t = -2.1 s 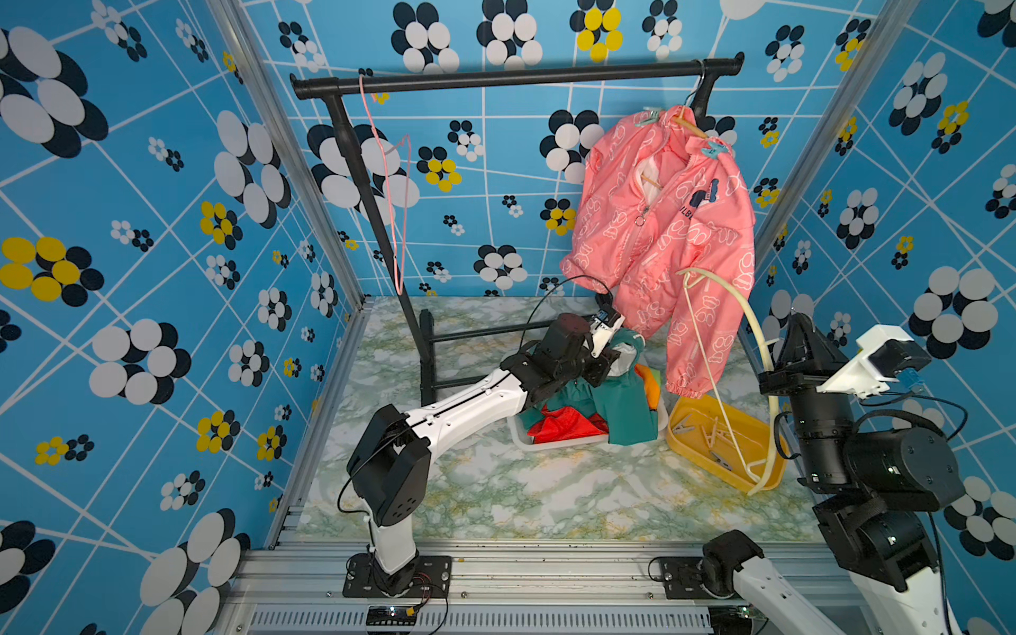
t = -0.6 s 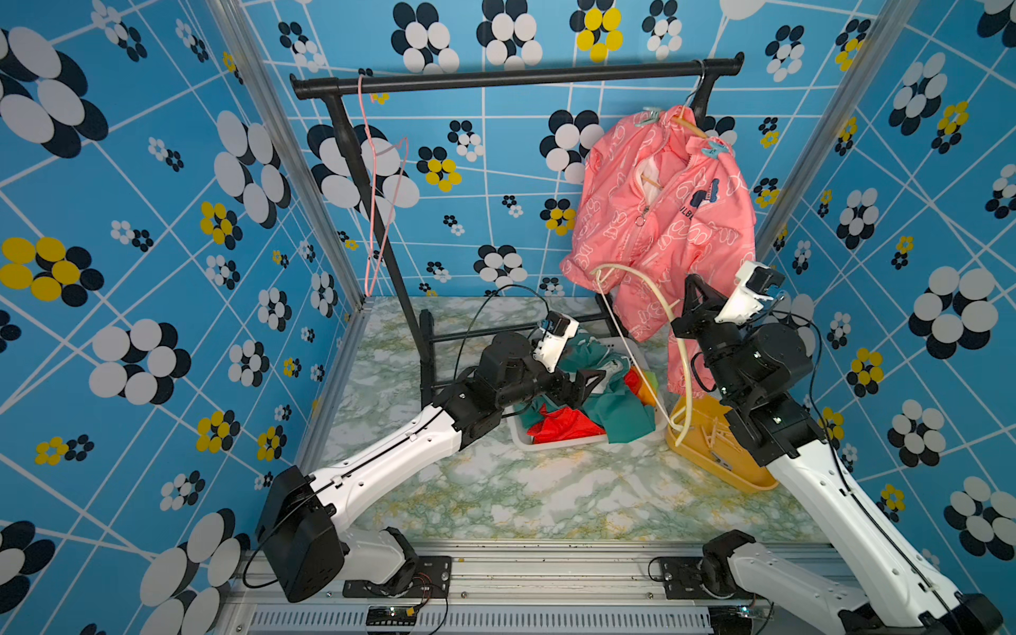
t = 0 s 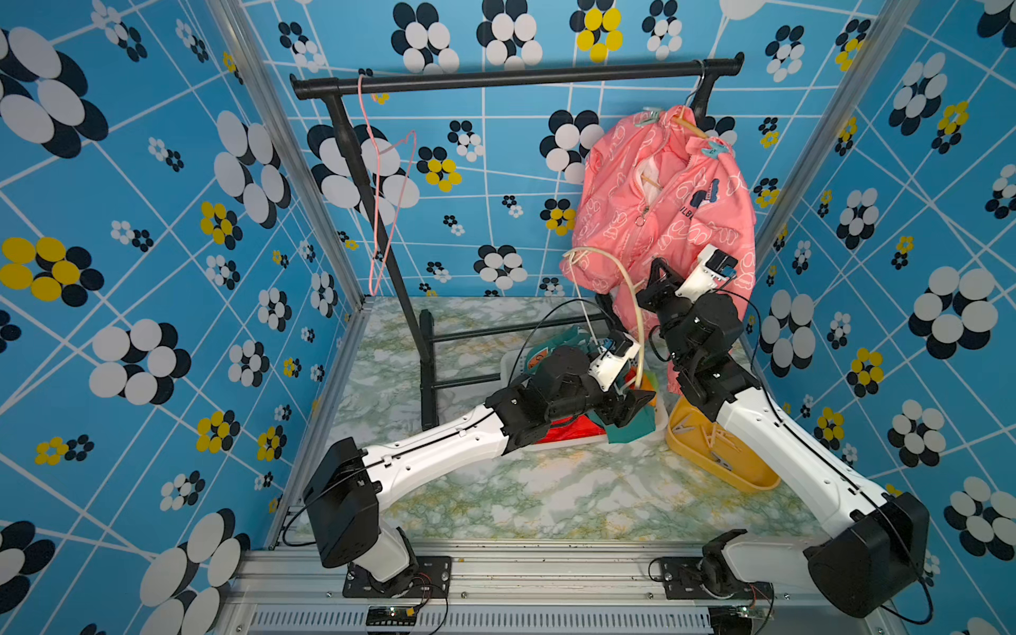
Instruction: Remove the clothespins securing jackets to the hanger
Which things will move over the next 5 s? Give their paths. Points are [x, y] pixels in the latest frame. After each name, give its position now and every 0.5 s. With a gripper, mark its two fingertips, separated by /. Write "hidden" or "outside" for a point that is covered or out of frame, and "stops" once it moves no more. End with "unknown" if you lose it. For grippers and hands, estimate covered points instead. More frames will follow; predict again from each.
cream plastic hanger: [613, 308] [613, 294] [613, 283] [600, 273] [569, 237] [512, 178] [476, 134] [463, 137] [437, 146] [413, 156] [418, 171]
teal clothespin: [714, 148] [714, 148] [714, 148] [712, 148] [707, 149] [706, 149] [697, 147] [692, 146] stops
robot's left gripper: [628, 367]/[654, 395] [638, 362]/[650, 373] [634, 358]/[640, 363] [596, 334]/[602, 337] [555, 302]/[560, 304] [513, 234]/[519, 236] [492, 183]/[498, 183] [485, 192]/[491, 191] [452, 198]/[457, 196] [420, 225]/[458, 216] [455, 257]/[514, 260]
robot's right gripper: [656, 260]/[657, 261] [661, 259]/[662, 260] [663, 257]/[665, 259] [698, 260]/[723, 263] [711, 293]/[744, 296] [707, 297]/[740, 300] [713, 303]/[748, 308] [715, 306]/[751, 312] [710, 306]/[748, 311] [708, 243]/[757, 244] [716, 185]/[772, 178]

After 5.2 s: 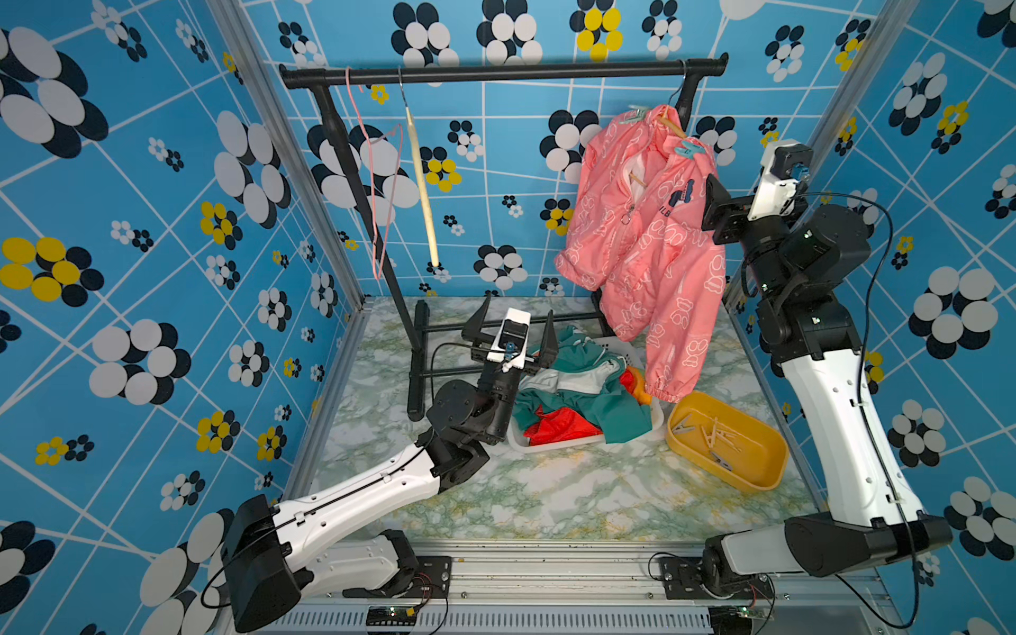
cream plastic hanger: [421, 178] [411, 177] [397, 171] [410, 170] stops
pink jacket: [648, 237] [642, 233] [629, 230] [624, 246] [614, 233] [620, 233] [612, 262] [596, 322] [591, 341] [590, 347] [592, 352]
orange hanger: [660, 138] [659, 138] [651, 137] [642, 143] [633, 136] [647, 139] [633, 179] [598, 271] [587, 291] [585, 296] [586, 299]
pale green clothespin: [633, 114] [631, 114] [624, 110] [612, 117] [605, 107] [619, 109] [599, 151] [561, 248] [554, 273] [555, 279] [558, 283]
teal clothespin: [687, 149] [688, 150] [683, 152] [673, 157] [662, 155] [675, 167] [664, 209] [630, 296] [613, 318] [606, 321] [604, 322]
robot's left gripper: [493, 294]/[550, 311] [506, 311]/[561, 334] [514, 314]/[566, 337] [520, 317]/[571, 340] [508, 318]/[562, 339] [510, 324]/[562, 344] [519, 328]/[567, 348] [505, 301]/[533, 305] [527, 307]/[535, 290] [546, 304]/[541, 283] [551, 297]/[545, 277]
robot's right gripper: [710, 177]/[761, 169] [688, 187]/[716, 177] [677, 192]/[703, 182] [672, 199]/[702, 185] [661, 187]/[692, 174] [677, 205]/[711, 190] [644, 242]/[675, 223] [643, 333]/[672, 309] [627, 343]/[653, 322] [622, 346]/[647, 327] [618, 347]/[642, 328]

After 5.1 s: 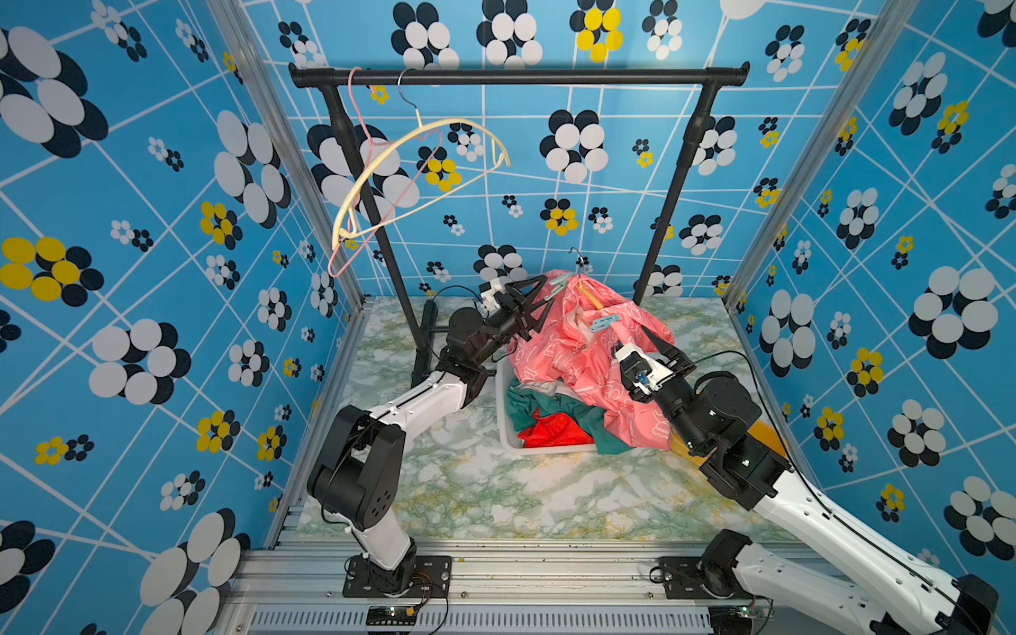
pink jacket: [592, 352] [590, 353] [589, 354] [589, 354] [589, 354] [585, 353] [586, 347] [600, 336] [608, 328] [603, 326] [599, 325]
orange hanger: [586, 300] [581, 301] [578, 302] [576, 303] [577, 302] [568, 302] [571, 295] [601, 276] [620, 263] stops
pale green clothespin: [559, 284] [554, 287] [551, 289] [549, 291] [549, 289] [539, 287] [538, 289] [561, 292] [602, 318] [669, 399] [722, 460]
teal clothespin: [603, 322] [597, 323] [594, 325] [592, 325] [592, 324] [587, 323] [593, 311] [618, 285] [635, 266] stops
robot's left gripper: [552, 297]/[546, 277] [553, 294]/[548, 277] [555, 290]/[551, 277] [555, 290]/[552, 282] [554, 289]/[552, 282] [542, 293]/[542, 289] [510, 295]/[509, 291] [531, 288]/[530, 285] [606, 331]/[610, 334] [676, 441]/[679, 449] [718, 447]/[722, 455]
robot's right gripper: [618, 347]/[642, 328] [612, 347]/[635, 328] [610, 348]/[632, 329] [609, 348]/[631, 329] [610, 347]/[632, 329] [611, 344]/[634, 325] [628, 327]/[654, 313] [646, 308]/[674, 297] [634, 292]/[661, 281] stops

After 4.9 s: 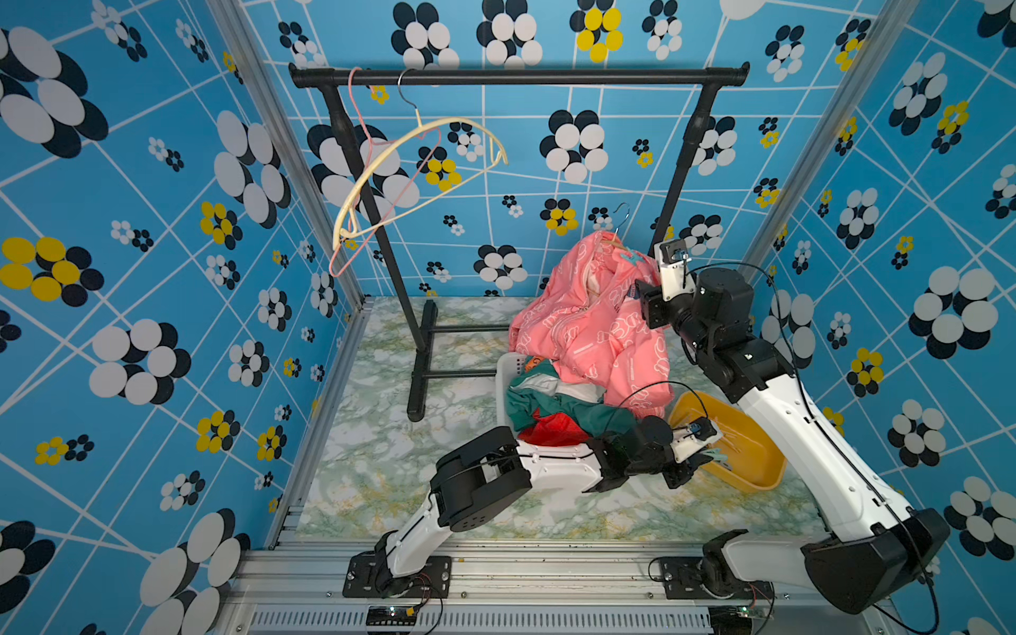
pink jacket: [599, 324] [599, 325] [599, 325] [599, 326] [603, 335] [603, 351] [603, 356] stops
orange hanger: [616, 262] [618, 266] [618, 267] [617, 267] [610, 277] [601, 298] [596, 305] stops
teal clothespin: [632, 259] [634, 264] [635, 267] [635, 268] [632, 283] [626, 308] [622, 316] stops
robot's left gripper: [708, 451]/[712, 459] [712, 432]/[725, 452] [698, 427]/[720, 467] [663, 421]/[683, 459] [572, 335]/[598, 360] [578, 282]/[597, 300] [590, 281]/[596, 287] [593, 289]/[596, 293] [590, 289]/[593, 293] [586, 297]/[588, 301] [584, 299]/[586, 304]
robot's right gripper: [637, 282]/[663, 273] [641, 292]/[668, 283] [642, 293]/[668, 284] [643, 292]/[670, 282] [644, 311]/[669, 296] [643, 335]/[665, 317] [641, 340]/[662, 320] [642, 343]/[670, 315] [590, 349]/[610, 313] [607, 336]/[627, 307] [605, 327]/[615, 311]

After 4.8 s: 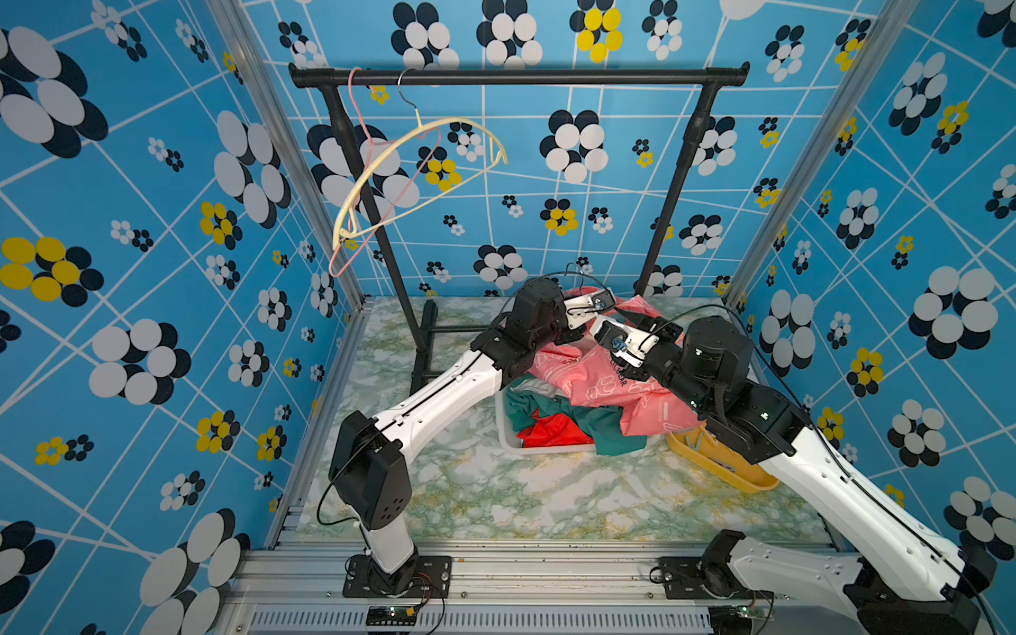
pink jacket: [610, 360] [610, 360] [613, 360] [620, 358] [624, 358] [623, 359] [622, 359] [625, 363] [628, 366] [626, 373] [625, 375]
teal clothespin: [616, 316] [616, 316] [625, 313] [661, 310] [693, 332] [717, 391] [711, 424] [708, 430] [708, 430] hidden hidden
robot's left gripper: [585, 298]/[587, 302] [582, 302]/[584, 307] [588, 297]/[590, 301] [594, 289]/[595, 292] [591, 291]/[592, 294] [586, 294]/[587, 297] [587, 295]/[589, 298] [593, 299]/[594, 302] [595, 300]/[596, 304] [594, 305]/[595, 309] [596, 288]/[607, 319]
robot's right gripper: [604, 329]/[616, 310] [608, 317]/[611, 312] [619, 311]/[622, 306] [653, 307]/[657, 303] [696, 296]/[701, 294] [745, 362]/[750, 362] [728, 386]/[752, 396] [736, 299]/[765, 304] [658, 315]/[678, 306] [639, 334]/[648, 329] [646, 331]/[651, 329]

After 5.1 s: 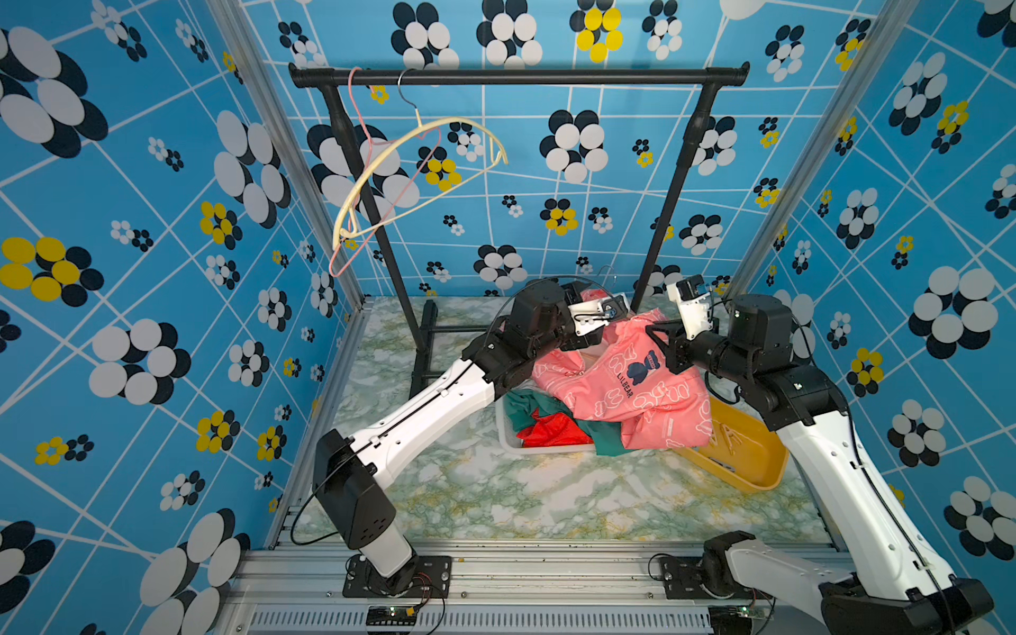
pink jacket: [625, 375] [624, 370] [627, 370] [629, 363] [634, 362] [644, 374] [650, 380] stops
robot's left gripper: [590, 285]/[603, 319] [568, 291]/[591, 322] [570, 280]/[592, 305] [587, 294]/[590, 299] [576, 293]/[579, 297] [589, 305]/[591, 309] [587, 309]/[589, 312] [566, 289]/[591, 328] [580, 301]/[596, 323] [588, 306]/[595, 316] [591, 310]/[592, 311]
robot's right gripper: [648, 329]/[652, 327] [658, 335]/[663, 332] [664, 345]/[669, 341] [666, 343]/[671, 339] [654, 293]/[679, 272] [628, 275]/[648, 256] [618, 280]/[619, 279] [618, 282]/[619, 281] [626, 286]/[627, 285] stops

